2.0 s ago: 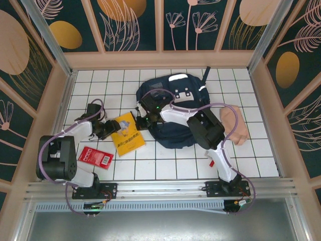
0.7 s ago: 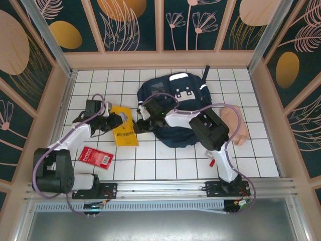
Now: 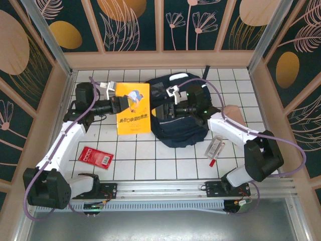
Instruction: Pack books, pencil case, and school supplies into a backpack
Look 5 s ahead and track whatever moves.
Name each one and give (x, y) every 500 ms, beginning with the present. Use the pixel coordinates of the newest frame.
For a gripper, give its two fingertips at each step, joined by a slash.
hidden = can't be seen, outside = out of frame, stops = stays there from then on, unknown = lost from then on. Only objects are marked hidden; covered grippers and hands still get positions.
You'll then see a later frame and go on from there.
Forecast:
yellow book: (133, 108) (150, 105) (167, 101) (214, 95) (223, 100) (220, 106) (207, 111) (193, 110) hidden hidden hidden
navy blue backpack: (175, 108) (175, 108) (175, 108) (175, 108) (175, 106) (173, 102) (175, 100) (181, 105) (183, 108) (182, 109) (179, 107)
left gripper: (133, 101)/(132, 104) (141, 106)/(140, 109) (149, 110)/(149, 113) (167, 114)/(175, 121) (181, 118)/(184, 123) (181, 104)/(182, 107) (179, 84)/(180, 85) (184, 83)/(185, 84) (187, 87)/(188, 88) (186, 89)/(187, 91) (180, 86)/(181, 87)
right gripper: (152, 110)/(152, 114) (162, 107)/(162, 110) (171, 103)/(172, 105) (211, 99)/(212, 101) (219, 104)/(220, 107) (217, 109)/(218, 112) (208, 111)/(208, 113) (191, 109)/(191, 111) (178, 110)/(178, 112) (174, 106)/(175, 110) (173, 109)/(175, 113)

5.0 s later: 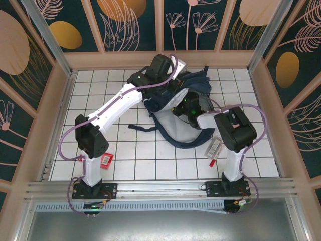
navy blue backpack: (179, 107) (170, 103) (160, 103) (160, 103) (159, 103) (159, 103) (160, 101) (162, 99) (162, 98) stops
left gripper: (180, 86)/(181, 87) (169, 86)/(170, 88) (154, 94)/(155, 96) (155, 92)/(155, 96) (155, 91)/(155, 96) (139, 90)/(138, 95) (135, 107)/(134, 110) (140, 114)/(140, 116) (140, 113)/(139, 115) stops
right gripper: (173, 109)/(175, 113) (183, 114)/(186, 122) (192, 115)/(195, 120) (189, 114)/(191, 119) (186, 113)/(188, 118) (178, 115)/(179, 121) (179, 114)/(180, 119) (182, 109)/(183, 113) (163, 118)/(164, 123) (150, 121)/(151, 126) (148, 122)/(149, 127)

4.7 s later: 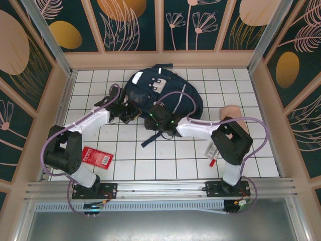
navy blue backpack: (163, 97) (164, 96) (165, 97) (166, 99) (168, 102) (167, 104) (167, 105) (165, 104) (162, 103) (159, 102) (159, 103)
left gripper: (140, 111)/(139, 113) (142, 111)/(141, 113) (142, 109)/(141, 111) (141, 106)/(140, 108) (139, 103)/(139, 105) (141, 108)/(141, 112) (143, 113)/(142, 117) (138, 111)/(137, 114) (130, 106)/(130, 110) (131, 109)/(130, 113) (137, 122)/(136, 125)
right gripper: (145, 121)/(147, 126) (149, 123)/(151, 127) (155, 126)/(156, 130) (163, 131)/(165, 135) (172, 136)/(174, 141) (158, 135)/(160, 140) (146, 134)/(149, 139) (153, 138)/(155, 142) (155, 139)/(157, 142) (146, 137)/(149, 140) (142, 137)/(145, 141)

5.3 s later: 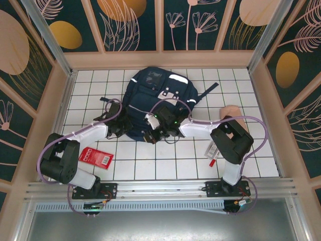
navy blue backpack: (159, 103) (161, 104) (157, 101) (155, 100) (153, 100) (152, 99) (153, 100) stops
left gripper: (133, 123)/(132, 126) (120, 112)/(119, 117) (132, 117)/(131, 123) (129, 117)/(128, 121) (126, 116)/(125, 119) (127, 115)/(126, 117) (143, 112)/(142, 117) (160, 110)/(157, 117) (174, 108)/(170, 116) (177, 105)/(174, 114) (175, 102)/(173, 109)
right gripper: (144, 137)/(146, 141) (161, 139)/(163, 142) (143, 135)/(146, 139) (152, 132)/(154, 135) (161, 128)/(163, 132) (170, 124)/(172, 128) (182, 115)/(184, 119) (194, 106)/(196, 110) (202, 100)/(203, 105) (190, 106)/(191, 111) (181, 106)/(183, 110)

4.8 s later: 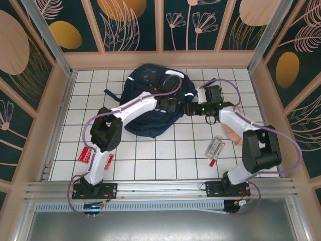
left gripper: (178, 102)/(175, 111) (172, 102)/(170, 107) (169, 101)/(168, 104) (169, 102)/(168, 105) (170, 102)/(169, 105) (169, 101)/(167, 104) (167, 101)/(166, 104) (168, 100)/(167, 103) (172, 98)/(171, 101) (173, 96)/(172, 100) (167, 103)/(166, 108)
right gripper: (183, 107)/(184, 112) (180, 103)/(182, 107) (178, 104)/(181, 108) (178, 108)/(182, 112) (178, 111)/(182, 115) (170, 120)/(175, 123) (156, 126)/(161, 131) (155, 125)/(157, 134) (168, 116)/(167, 130) (165, 114)/(165, 125) (163, 113)/(164, 122)

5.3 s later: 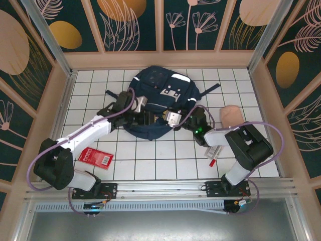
navy blue backpack: (159, 102) (159, 102) (160, 102) (162, 102) (163, 103) (165, 104) (166, 105) stops
left gripper: (158, 117)/(157, 120) (160, 119)/(160, 122) (152, 119)/(152, 121) (144, 118)/(144, 120) (142, 119)/(142, 121) (143, 121)/(145, 125) (143, 123)/(147, 128) (148, 123)/(151, 128) (153, 123)/(155, 127) (156, 122)/(156, 125) (156, 122)/(156, 123)
right gripper: (164, 113)/(165, 121) (161, 115)/(163, 120) (165, 114)/(167, 120) (169, 113)/(170, 120) (169, 114)/(170, 121) (167, 116)/(167, 122) (164, 119)/(165, 124) stops

